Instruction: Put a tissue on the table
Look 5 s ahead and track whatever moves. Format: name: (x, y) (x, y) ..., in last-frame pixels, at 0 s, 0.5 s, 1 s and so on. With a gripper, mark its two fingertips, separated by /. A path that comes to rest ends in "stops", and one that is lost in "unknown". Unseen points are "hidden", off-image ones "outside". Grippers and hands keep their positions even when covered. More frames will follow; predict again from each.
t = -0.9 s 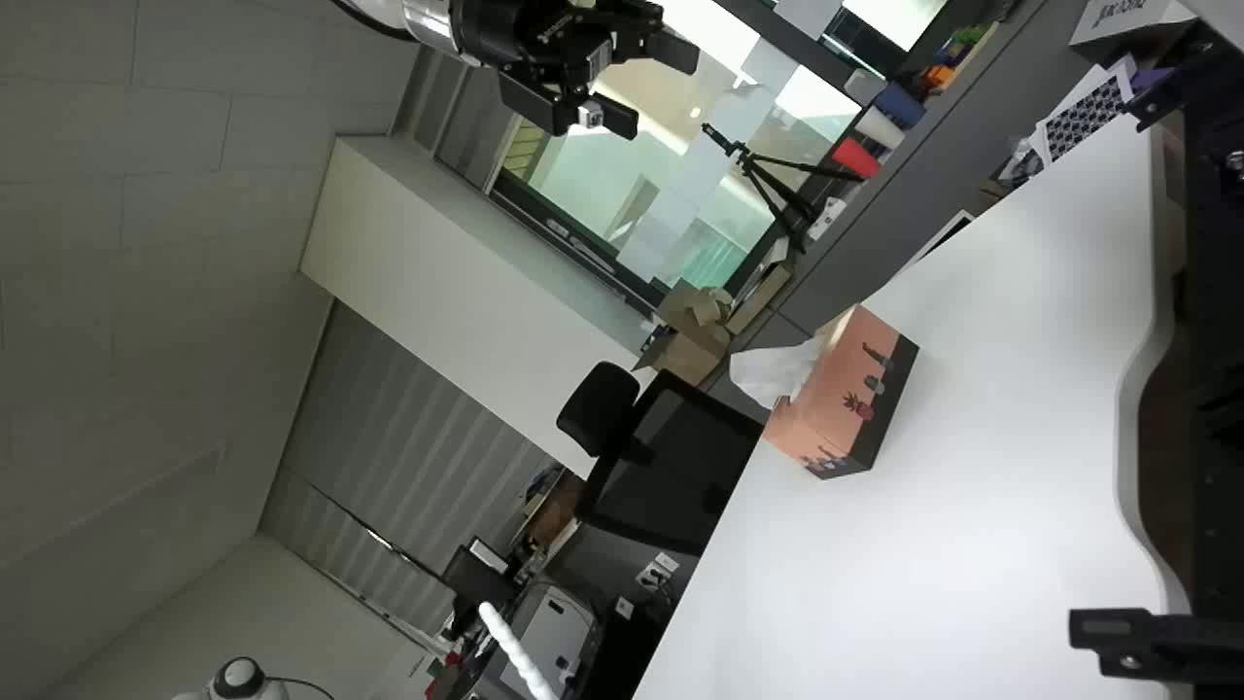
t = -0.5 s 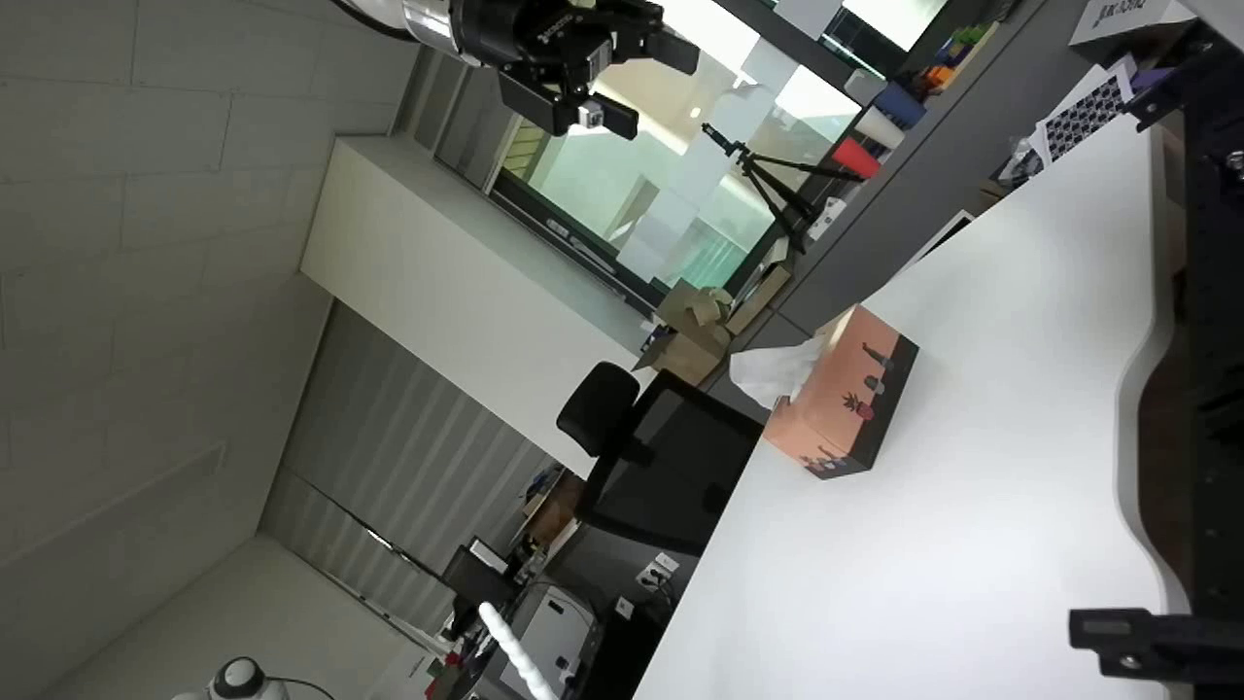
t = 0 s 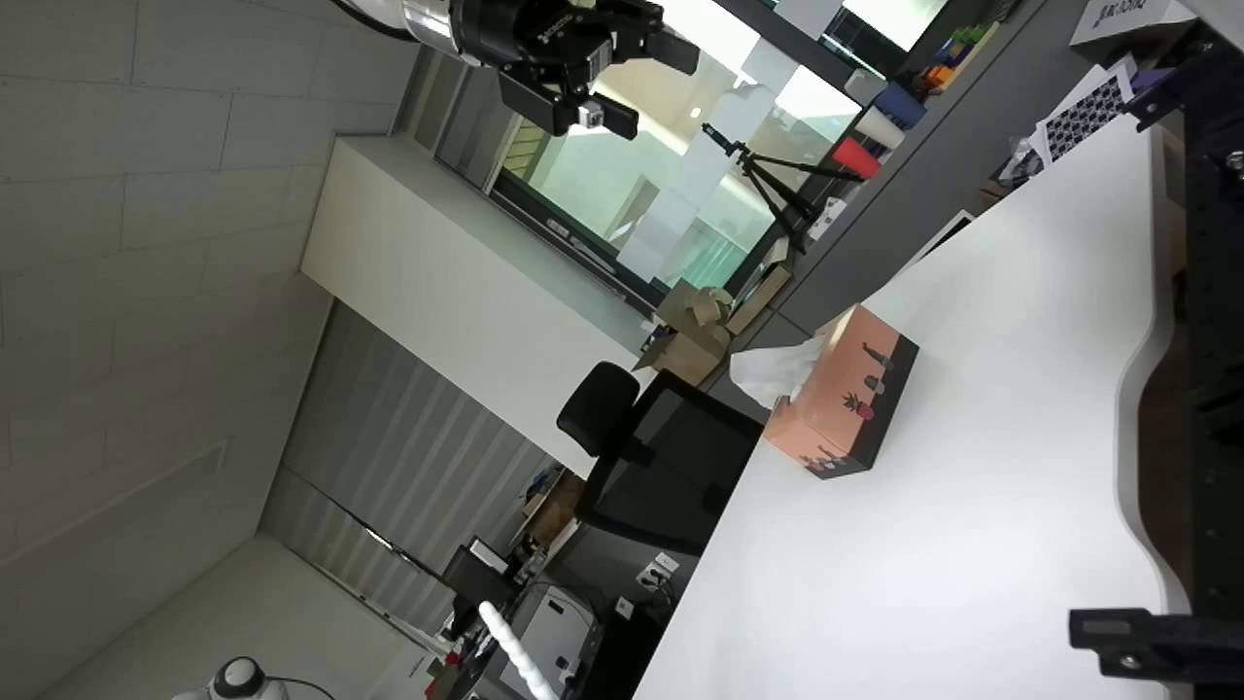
black two-finger gripper: (696, 60)/(636, 126) (696, 62)/(636, 128) (693, 94)/(643, 159) (706, 158)/(672, 219) (708, 202)/(681, 258) (707, 214)/(680, 269) (709, 217)/(682, 273) (716, 248)/(685, 303) (730, 290)/(702, 342) (745, 317)/(719, 365) (758, 332)/(732, 378)

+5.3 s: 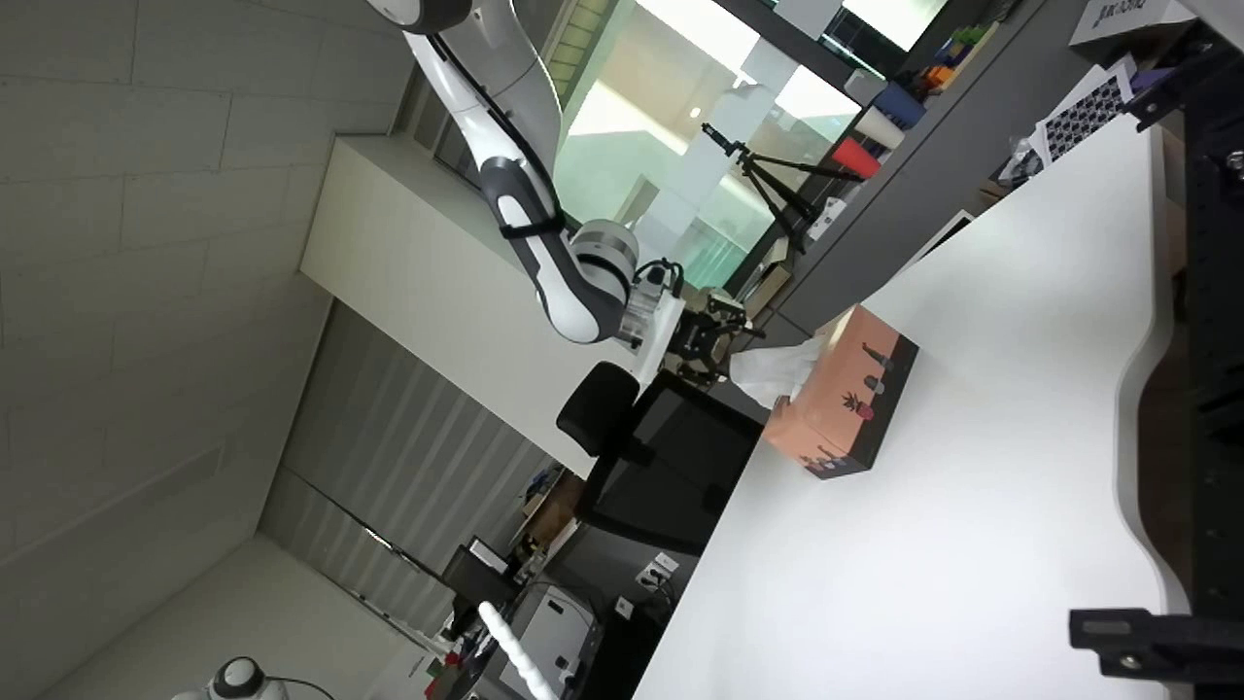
white tissue: (774, 371) (774, 371) (775, 370) (767, 364) (718, 404) (669, 444) (702, 484) (776, 524) (849, 564) (855, 579) (875, 570)
black two-finger gripper: (764, 336)/(737, 383) (764, 353)/(751, 369) (754, 358)/(753, 362) (712, 348)/(710, 352) (666, 375)/(664, 379) (620, 401)/(618, 405) (660, 437)/(658, 441) (744, 478)/(742, 482) (828, 519)/(826, 523) (847, 488)/(829, 531) (777, 424)/(754, 502)

